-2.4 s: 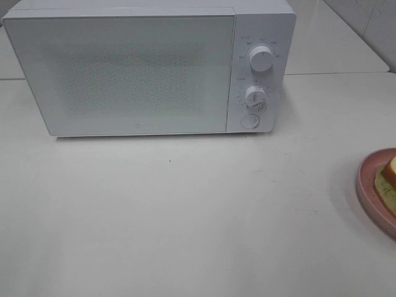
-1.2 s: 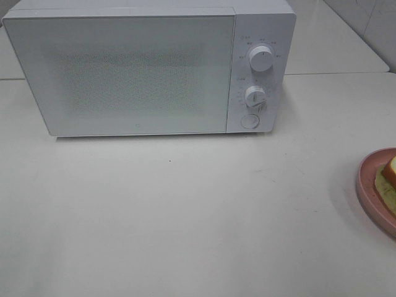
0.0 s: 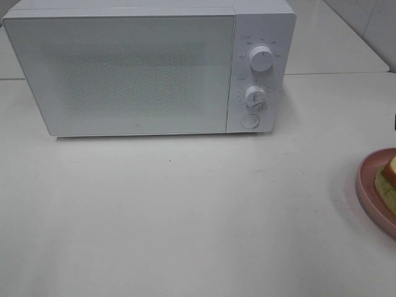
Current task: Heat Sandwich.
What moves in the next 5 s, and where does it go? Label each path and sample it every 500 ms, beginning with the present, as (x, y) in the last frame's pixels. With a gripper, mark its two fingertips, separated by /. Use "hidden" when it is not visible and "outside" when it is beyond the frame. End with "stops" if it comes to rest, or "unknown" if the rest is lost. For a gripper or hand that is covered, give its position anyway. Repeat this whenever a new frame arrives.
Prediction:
black robot gripper: outside (377, 84)/(381, 84) (361, 86)/(365, 86) (328, 92)/(332, 92) (292, 109)/(296, 109) (271, 119)/(275, 119) (262, 123)/(266, 123) (262, 123)/(266, 124) (264, 125)/(266, 128) (265, 131)/(266, 134) (264, 139)/(264, 142)

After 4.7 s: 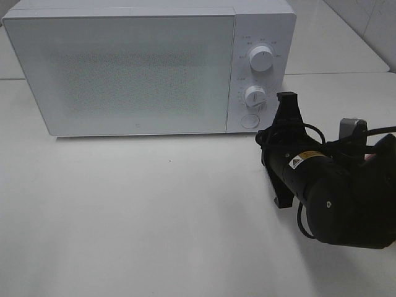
white microwave door: (127, 75) (127, 75) (127, 75) (127, 75) (127, 75) (121, 91) (100, 115) (71, 138) (66, 142) stops
black robot gripper: (265, 133)/(265, 136) (261, 135)/(261, 138) (255, 126)/(255, 129) (253, 121)/(253, 124) (252, 121)/(252, 124) (250, 119)/(250, 122) (249, 118)/(249, 121) (249, 118)/(249, 121) (251, 118)/(251, 121) (259, 119)/(259, 122) (272, 121)/(270, 126)

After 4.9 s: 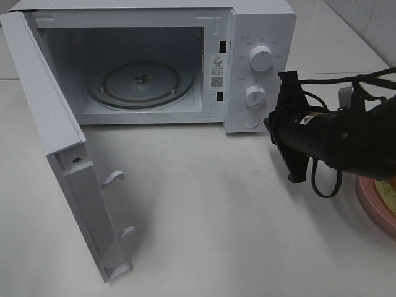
black robot gripper: (267, 119)/(267, 123) (296, 127)/(284, 140) (339, 147)/(314, 178) (370, 158)/(345, 187) (381, 174)/(346, 192) (382, 193)/(351, 214) (377, 201)/(344, 223) (375, 205)/(340, 230) (378, 207)/(351, 230) (379, 211)/(369, 222) (381, 212)/(374, 222)

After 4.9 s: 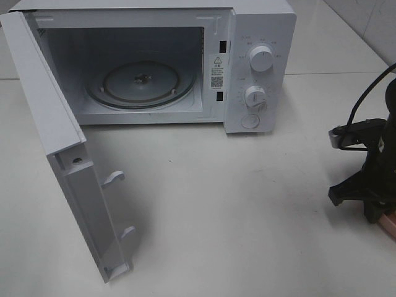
pink plate with sandwich: (395, 194) (395, 190) hidden hidden hidden hidden (395, 156) (395, 158) (394, 160) (367, 165) (335, 167)
black robot gripper: (380, 212)/(372, 223) (386, 210)/(379, 221) (394, 205)/(389, 216) (395, 197)/(395, 208) (395, 190)/(395, 200) (395, 185)/(395, 195) (395, 184)/(395, 195) (395, 188)/(395, 198) (395, 191)/(394, 202) (372, 196)/(371, 207) (348, 198)/(348, 209)

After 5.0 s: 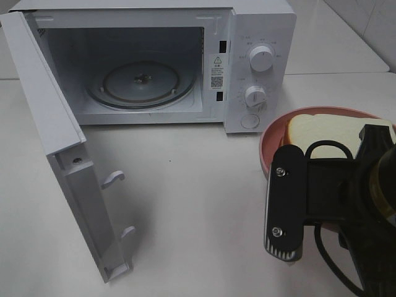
pink plate with sandwich: (335, 167) (303, 165) (282, 164) (251, 165) (236, 156) (232, 146) (230, 143) (212, 139) (186, 124) (167, 111) (157, 111)
black robot gripper: (348, 198)/(348, 209) (325, 196)/(327, 207) (313, 191)/(315, 202) (291, 190)/(294, 200) (285, 177)/(288, 187) (284, 163)/(286, 173) (281, 157)/(283, 166) (260, 149)/(262, 158) (229, 131)/(231, 140) (208, 116)/(210, 124) (197, 117)/(199, 125)

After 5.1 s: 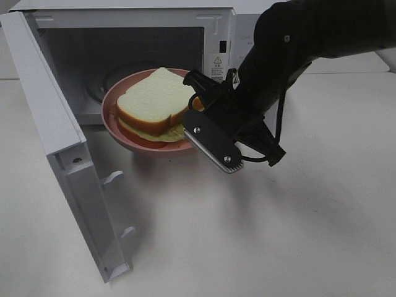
pink plate with sandwich: (156, 111) (149, 110) (137, 94) (133, 87) (131, 83) stops
black robot gripper: (195, 118)/(197, 126) (180, 116)/(182, 123) (161, 100)/(163, 107) (154, 94)/(156, 101) (149, 91)/(151, 97) (147, 88)/(149, 96) (147, 88)/(150, 99) (145, 81)/(156, 104) (146, 69)/(161, 112) (162, 69)/(177, 127) (185, 77)/(199, 143)

